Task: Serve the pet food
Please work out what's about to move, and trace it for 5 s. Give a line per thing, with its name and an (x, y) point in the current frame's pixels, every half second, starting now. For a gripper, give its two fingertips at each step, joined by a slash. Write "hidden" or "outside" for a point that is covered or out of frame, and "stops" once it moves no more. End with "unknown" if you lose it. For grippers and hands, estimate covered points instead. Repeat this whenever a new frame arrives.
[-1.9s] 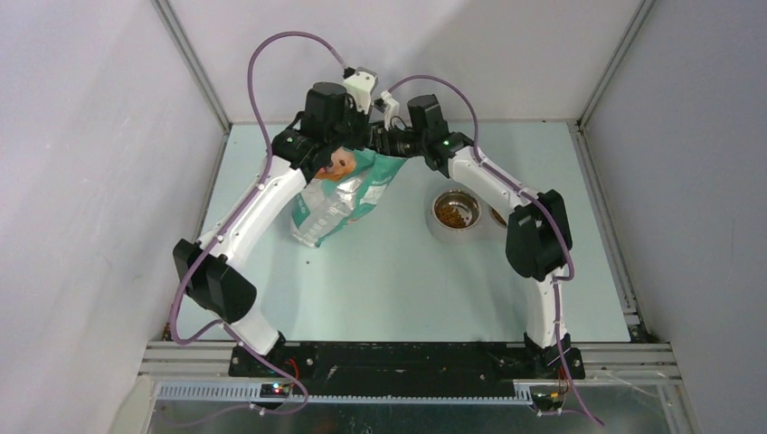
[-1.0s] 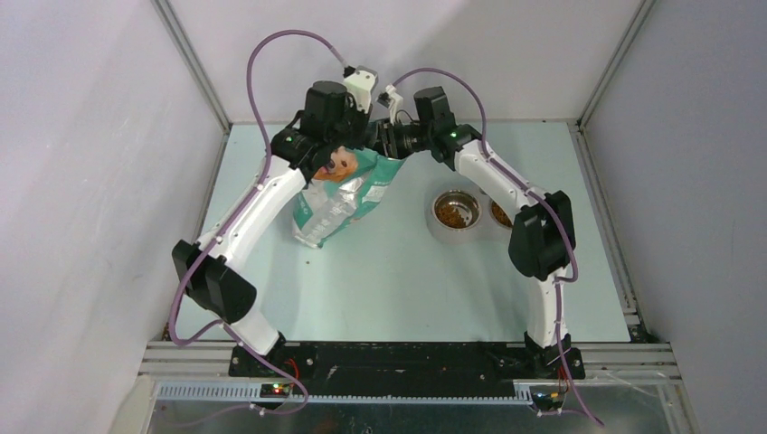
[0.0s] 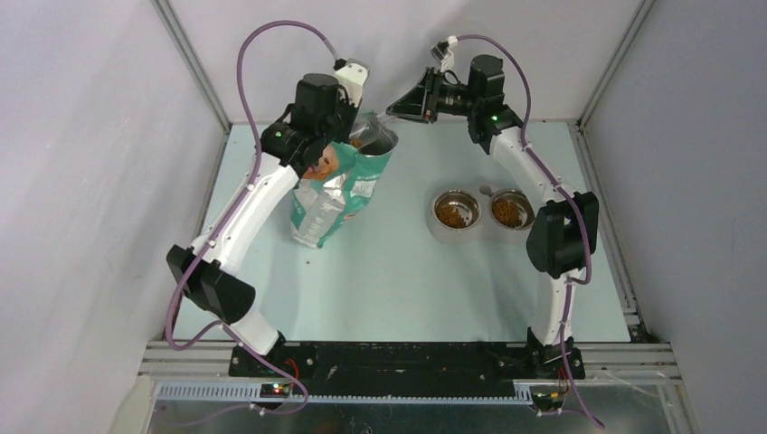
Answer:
clear plastic scoop: (372, 131) (376, 128) (382, 128) (393, 122) (422, 121) (453, 135) (477, 159) (493, 179) (500, 195) (493, 197) (478, 189)
robot's left gripper: (348, 120)/(348, 120) (344, 119)/(344, 119) (341, 120)/(341, 120) (342, 120)/(342, 120) (336, 118)/(336, 118) (327, 113)/(327, 113) (331, 112)/(331, 112) (333, 113)/(333, 113) (332, 114)/(332, 114) (330, 116)/(330, 116) (327, 118)/(327, 118)
robot's right gripper: (387, 111)/(389, 113) (399, 105)/(401, 109) (408, 111)/(409, 115) (422, 100)/(423, 105) (448, 97)/(449, 103) (484, 120)/(483, 125) (516, 149)/(516, 154) (526, 170)/(526, 175) (524, 183)/(526, 188) (510, 184)/(514, 187) (481, 172)/(487, 171)

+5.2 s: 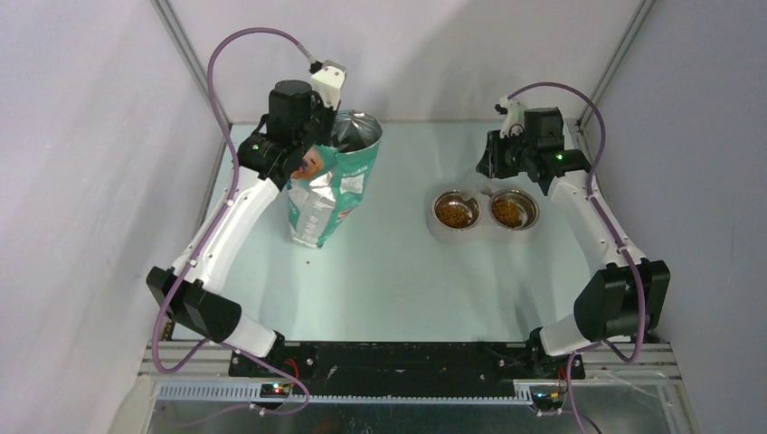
clear plastic scoop: (472, 186) (465, 176) (466, 197) (473, 242) (490, 269) (498, 268) (507, 267) stops
robot's left gripper: (327, 118)/(327, 118) (325, 117)/(325, 117) (324, 117)/(324, 117) (325, 115)/(325, 115) (326, 115)/(326, 115) (328, 115)/(328, 115) (332, 114)/(332, 114) (334, 114)/(334, 114) (332, 114)/(332, 114) (334, 114)/(334, 114) (344, 121)/(344, 121)
robot's right gripper: (479, 168)/(485, 167) (477, 164)/(483, 162) (470, 153)/(475, 152) (500, 220)/(503, 222) (508, 253)/(512, 258) (517, 252)/(522, 259) (530, 249)/(548, 268) (528, 204)/(553, 215) (435, 125)/(456, 118) (356, 118)/(375, 107) (363, 120)/(363, 120)

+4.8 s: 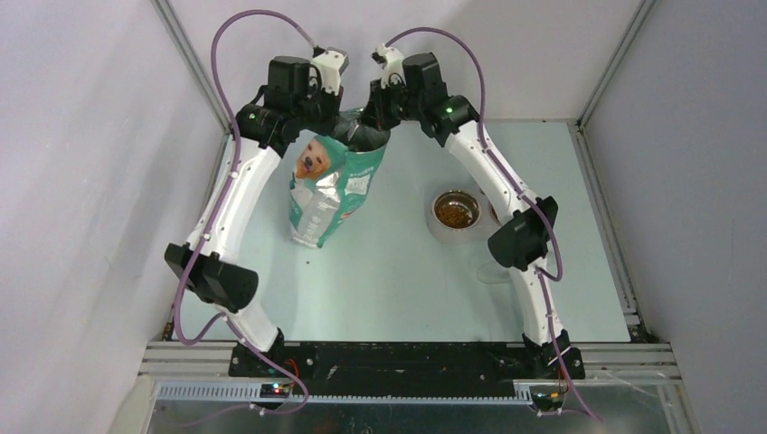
teal pet food bag: (337, 176) (346, 180) (360, 181) (363, 183) (360, 181) (353, 175) stops
robot's left gripper: (341, 119)/(341, 119) (355, 124)/(355, 124) (362, 130)/(362, 130) (373, 132)/(373, 132) (372, 128)/(375, 132) (302, 103)/(336, 128) (310, 167)/(339, 186) (337, 154)/(346, 160) (311, 161)/(311, 161) (298, 153)/(298, 153) (290, 147)/(314, 170)
robot's right gripper: (361, 120)/(361, 120) (380, 131)/(380, 131) (406, 100)/(415, 94) (418, 142)/(420, 119) (389, 180)/(387, 153) (375, 166)/(377, 140) (373, 165)/(376, 139) (373, 164)/(377, 138) (380, 160)/(384, 135) (366, 130)/(370, 107) (366, 125)/(366, 114)

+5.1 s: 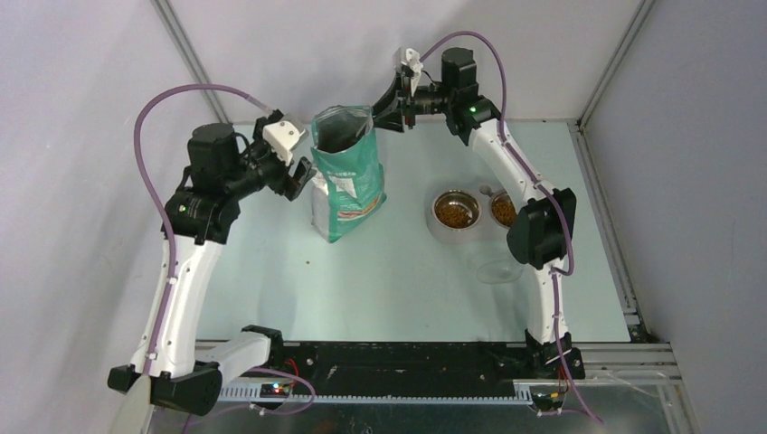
teal pet food bag: (348, 173) (348, 173) (350, 176) (351, 174) (351, 173) (351, 175) (357, 180) (358, 180) (358, 181) (362, 186) (365, 195)
robot's left gripper: (292, 147)/(316, 170) (320, 146)/(327, 153) (309, 159)/(309, 159) (310, 154)/(310, 154) (310, 154)/(310, 154) (303, 154)/(303, 154) (294, 139)/(312, 156) (296, 143)/(316, 173) (329, 159)/(333, 164) (327, 166)/(327, 166) (335, 176)/(335, 176)
robot's right gripper: (366, 124)/(366, 115) (368, 118)/(368, 118) (392, 122)/(392, 122) (406, 133)/(406, 133) (390, 140)/(390, 118) (382, 133)/(382, 133) (386, 143)/(386, 143) (386, 146)/(386, 146) (389, 142)/(389, 142) (395, 151)/(395, 151) (382, 174)/(381, 161)

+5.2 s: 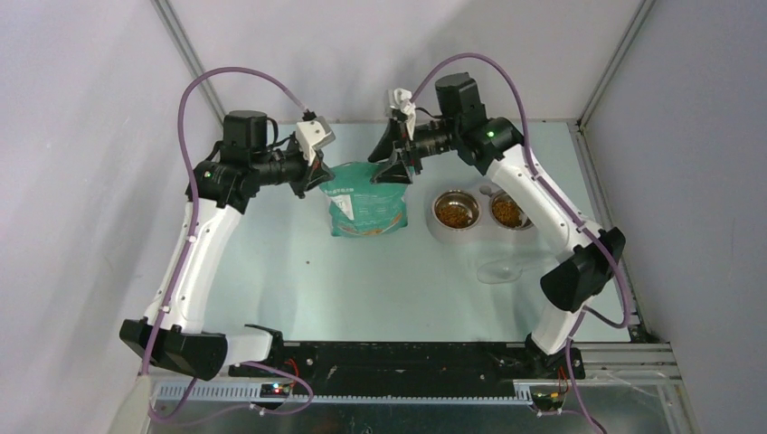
robot's left gripper: (335, 176)/(335, 176) (335, 175)/(335, 175) (348, 165)/(352, 174) (351, 171)/(351, 171) (345, 166)/(350, 177) (339, 170)/(339, 170) (335, 162)/(340, 173) (336, 160)/(336, 160) (332, 163)/(332, 163) (330, 158)/(334, 164) (370, 139)/(374, 149)
robot's right gripper: (370, 180)/(369, 161) (361, 171)/(361, 160) (362, 162)/(362, 162) (368, 166)/(368, 156) (375, 160)/(375, 160) (386, 163)/(386, 151) (393, 155)/(393, 155) (399, 148)/(399, 148) (394, 157)/(395, 154) (400, 162)/(400, 162) (399, 161)/(399, 161)

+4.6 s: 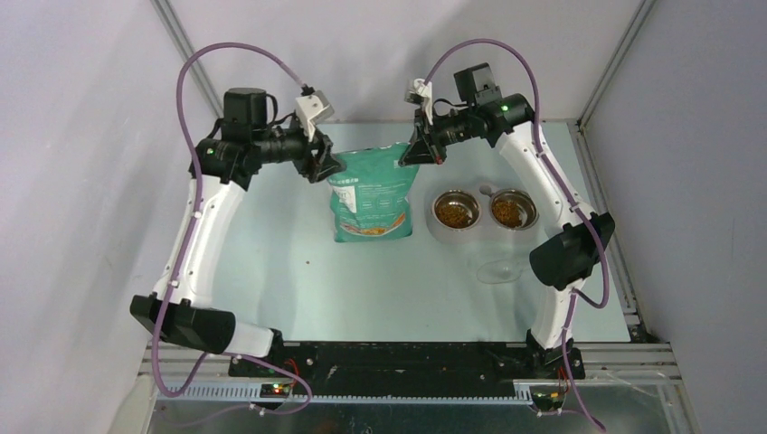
robot's left gripper: (335, 147)/(347, 167) (371, 148)/(373, 153) (366, 158)/(366, 158) (366, 158)/(366, 158) (359, 152)/(362, 161) (348, 164)/(348, 164) (346, 165)/(346, 165) (345, 164)/(345, 164) (344, 162)/(344, 162) (337, 159)/(339, 165) (336, 165)/(336, 165)
robot's right gripper: (400, 162)/(400, 162) (398, 161)/(398, 161) (396, 161)/(396, 157) (365, 165)/(365, 151) (367, 163)/(368, 154) (370, 160)/(370, 160) (377, 158)/(377, 157) (383, 155)/(383, 155) (397, 153)/(397, 153) (405, 153)/(405, 153) (404, 154)/(404, 154)

